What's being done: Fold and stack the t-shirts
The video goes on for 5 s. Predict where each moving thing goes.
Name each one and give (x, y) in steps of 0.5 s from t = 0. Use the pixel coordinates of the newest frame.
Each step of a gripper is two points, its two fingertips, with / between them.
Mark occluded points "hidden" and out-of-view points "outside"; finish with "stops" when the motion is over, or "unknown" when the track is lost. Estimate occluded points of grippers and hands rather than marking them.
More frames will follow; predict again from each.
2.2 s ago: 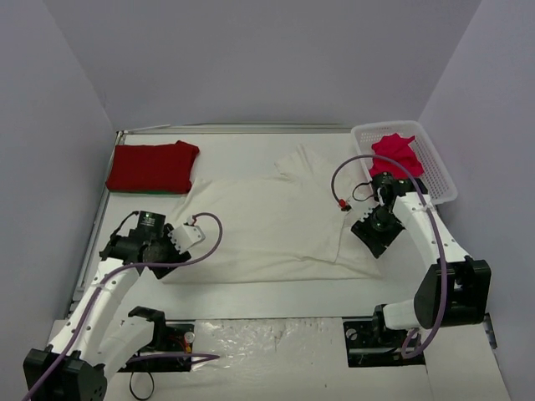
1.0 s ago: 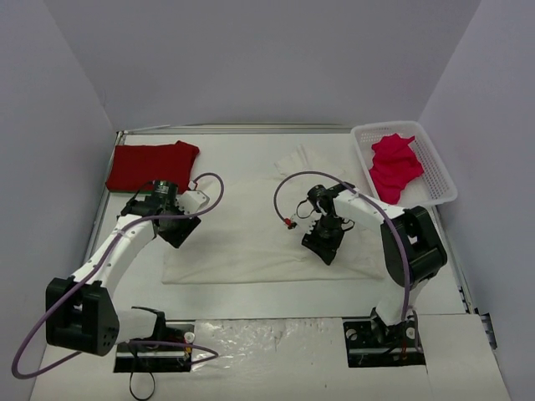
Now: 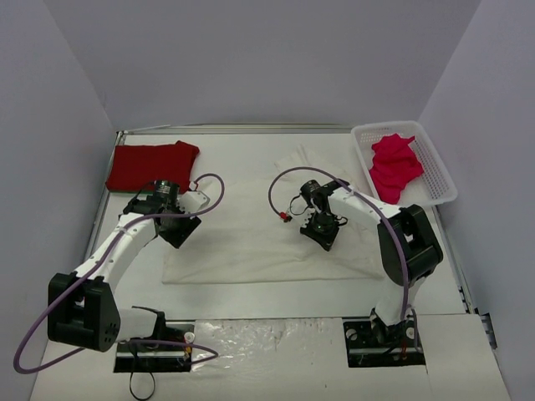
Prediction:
robot's left gripper: (168, 232)/(179, 241) (168, 233)/(179, 242) (168, 234)/(179, 243) (168, 235)/(179, 244) (169, 235)/(179, 244) (169, 229)/(180, 238) (168, 211)/(183, 221) (174, 187)/(192, 195) (172, 185)/(191, 185) (174, 185)/(194, 184) (175, 181)/(196, 180)
robot's right gripper: (327, 250)/(327, 250) (320, 232)/(320, 232) (317, 231)/(317, 231) (309, 228)/(309, 228) (303, 233)/(308, 208) (334, 199)/(354, 177) (354, 186)/(383, 173) (343, 170)/(371, 161) (337, 158)/(365, 157) (322, 145)/(348, 144) (318, 143)/(342, 143)

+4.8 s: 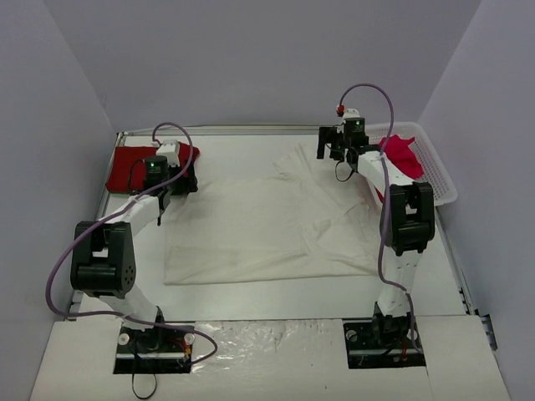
robot's left gripper: (173, 180)/(195, 179) (177, 182)/(197, 181) (179, 184)/(200, 184) (180, 184)/(201, 184) (182, 183)/(203, 184) (186, 184)/(207, 185) (190, 180)/(210, 180) (193, 178)/(213, 179) (194, 170)/(214, 172) (199, 171)/(212, 173) (195, 173)/(205, 174)
robot's right gripper: (319, 150)/(343, 150) (314, 141)/(337, 140) (309, 151)/(327, 151) (305, 149)/(320, 147) (299, 149)/(305, 148) (303, 149)/(303, 149) (317, 148)/(317, 148) (331, 150)/(331, 150) (345, 153)/(345, 153) stops

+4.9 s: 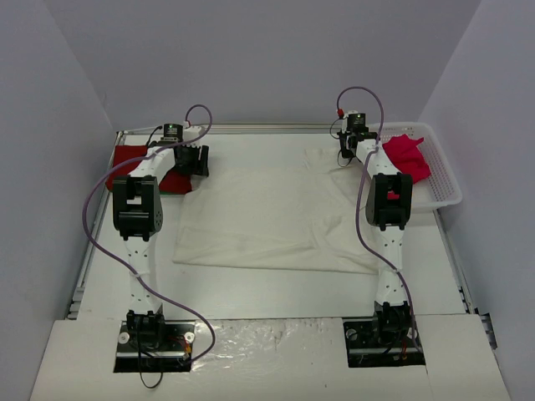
robot's left gripper: (195, 172)/(207, 174) (193, 172)/(206, 174) (189, 170)/(198, 171) (194, 171)/(200, 172) (203, 173)/(203, 173) (194, 170)/(194, 170) (189, 170)/(201, 175) (192, 169)/(203, 173) (191, 170)/(201, 173) (192, 171)/(201, 173) (196, 172)/(196, 172)

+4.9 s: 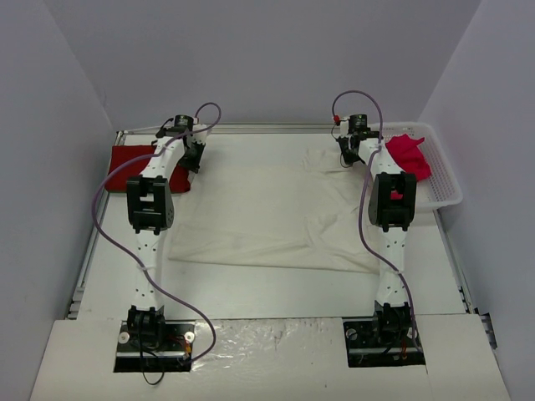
white t-shirt: (281, 214) (281, 216) (281, 217) (282, 217) (281, 217) (280, 218) (279, 218) (277, 222) (276, 227) (275, 231) (274, 234)
robot's left gripper: (196, 172)/(196, 172) (195, 177)/(195, 177) (195, 181)/(195, 181) (194, 181)/(194, 181) (194, 185)/(194, 185) (193, 185)/(193, 185) (188, 177)/(188, 177) (183, 183)/(183, 183) (174, 191)/(174, 191) (175, 202)/(175, 202) (174, 204)/(174, 204)
robot's right gripper: (349, 162)/(349, 162) (350, 166)/(350, 166) (353, 154)/(353, 154) (351, 156)/(351, 156) (344, 167)/(344, 167) (334, 165)/(334, 165) (339, 155)/(339, 155) (348, 149)/(348, 149) (355, 171)/(355, 171) (357, 184)/(357, 184) (357, 192)/(357, 192)

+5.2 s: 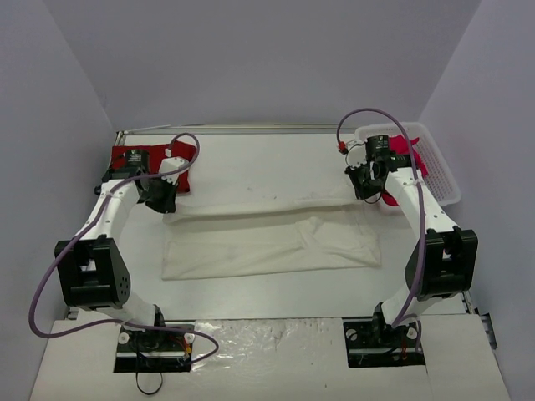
robot's left gripper: (173, 210)/(173, 210) (177, 231)/(177, 231) (185, 244)/(188, 247) (177, 240)/(180, 243) (172, 242)/(176, 246) (171, 245)/(176, 251) (172, 247)/(172, 247) (163, 246)/(165, 248) (161, 260)/(161, 261) (163, 231)/(166, 233) (167, 238)/(169, 240)
robot's right gripper: (358, 196)/(358, 196) (358, 212)/(358, 212) (350, 230)/(353, 229) (347, 227)/(359, 219) (345, 223)/(359, 214) (341, 222)/(354, 213) (341, 226)/(353, 217) (340, 227)/(353, 218) (336, 229)/(351, 219) (331, 200)/(346, 192) (337, 201)/(343, 198)

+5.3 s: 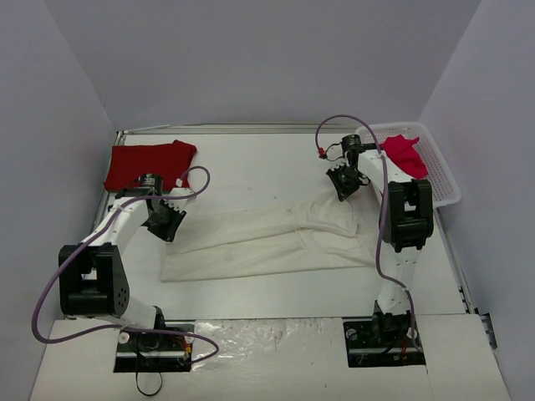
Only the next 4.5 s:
robot's right gripper: (341, 199)/(341, 199) (345, 197)/(348, 195) (338, 205)/(348, 199) (318, 213)/(324, 208) (317, 216)/(318, 215) (318, 211)/(318, 211) (316, 239)/(316, 239) (311, 256)/(314, 250) (307, 247)/(311, 240) (322, 230)/(327, 224)

